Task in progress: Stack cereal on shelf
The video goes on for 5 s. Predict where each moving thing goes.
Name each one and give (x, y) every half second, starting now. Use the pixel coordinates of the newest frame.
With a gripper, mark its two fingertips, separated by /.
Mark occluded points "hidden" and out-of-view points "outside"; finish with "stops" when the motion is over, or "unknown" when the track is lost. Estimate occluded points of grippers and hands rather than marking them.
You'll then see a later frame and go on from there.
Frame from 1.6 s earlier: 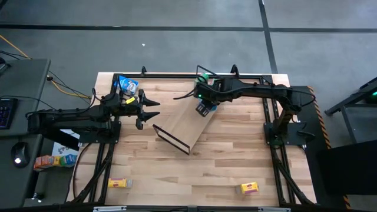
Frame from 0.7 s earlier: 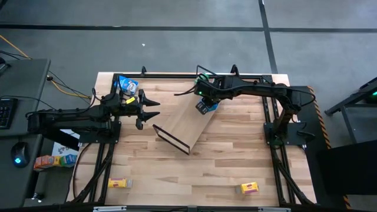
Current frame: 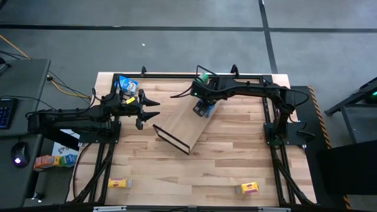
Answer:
blue cereal box: (207, 108) (207, 107) (207, 106) (207, 106) (207, 106) (206, 106) (204, 106) (203, 106) (202, 106) (201, 105) (198, 102)
robot's right gripper: (201, 106)/(207, 100) (204, 101)/(211, 93) (229, 111)/(236, 102) (222, 110)/(223, 109) (218, 104)/(218, 104) (213, 108)/(213, 108) (207, 115)/(207, 115) (196, 119)/(196, 119) (202, 125)/(202, 125) (202, 114)/(202, 114) (199, 108)/(199, 108)

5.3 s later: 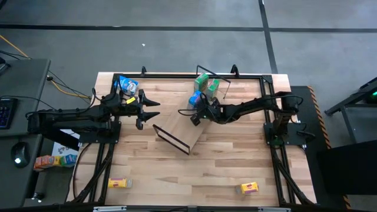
robot's left gripper: (160, 105)/(160, 112) (160, 105)/(160, 112) (160, 105)/(160, 112) (160, 105)/(160, 112) (160, 105)/(160, 112) (161, 105)/(160, 113) (161, 105)/(160, 113) (160, 102)/(161, 110) (143, 87)/(148, 90) (139, 86)/(139, 86) (135, 88)/(135, 88)
robot's right gripper: (197, 107)/(197, 107) (198, 104)/(198, 104) (197, 103)/(197, 103) (194, 106)/(194, 106) (195, 106)/(195, 106) (212, 115)/(212, 115) (224, 113)/(224, 113) (232, 113)/(241, 107) (234, 113)/(243, 108) (232, 101)/(233, 100) (227, 98)/(228, 98)

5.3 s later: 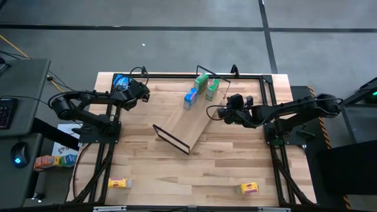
blue cereal box: (123, 83) (139, 91) (154, 93) (154, 93) (153, 98) (153, 108) (153, 110) (155, 110) (157, 109) (158, 109) (160, 108)
robot's left gripper: (134, 89)/(134, 89) (140, 100)/(140, 100) (147, 96)/(147, 96) (148, 88)/(148, 88) (147, 95)/(147, 95) (147, 102)/(147, 102) (137, 96)/(137, 96) (141, 103)/(141, 103) (145, 117)/(145, 117) (143, 118)/(143, 118) (143, 109)/(143, 109)

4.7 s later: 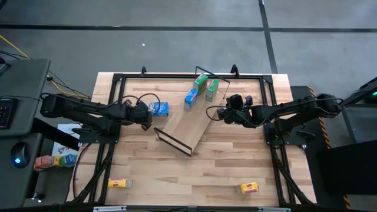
blue cereal box: (158, 109) (162, 107) (165, 106) (165, 103) (162, 100) (156, 96) (152, 94) stops
robot's left gripper: (142, 112)/(142, 112) (144, 111)/(144, 111) (156, 115)/(156, 115) (165, 105)/(165, 105) (167, 104)/(167, 104) (153, 92)/(153, 92) (150, 100)/(150, 100) (146, 101)/(146, 101) (145, 100)/(145, 100) (146, 102)/(146, 102) (145, 98)/(145, 98)

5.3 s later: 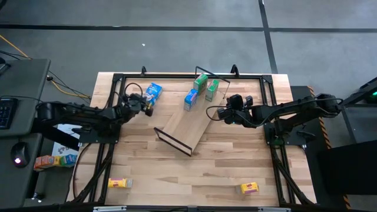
blue cereal box: (152, 94) (153, 95) (153, 99) (153, 102) (155, 102) (156, 100) (156, 98) (157, 95) (158, 93) stops
robot's left gripper: (147, 98)/(147, 98) (148, 101)/(148, 101) (147, 104)/(147, 104) (147, 108)/(147, 108) (151, 106)/(151, 106) (152, 104)/(152, 104) (152, 101)/(152, 101) (154, 99)/(154, 99) (155, 96)/(155, 96) (156, 97)/(156, 97) (158, 92)/(159, 93)

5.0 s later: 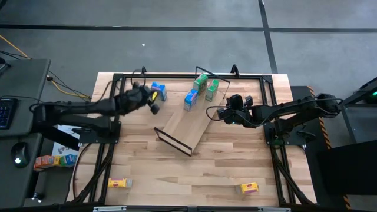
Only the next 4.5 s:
robot's left gripper: (158, 92)/(159, 93) (156, 64)/(161, 71) (165, 80)/(166, 89) (160, 75)/(161, 84) (160, 70)/(162, 80) (164, 74)/(163, 85) (160, 70)/(161, 80) (163, 72)/(164, 82) (163, 72)/(164, 82) (160, 79)/(159, 89)

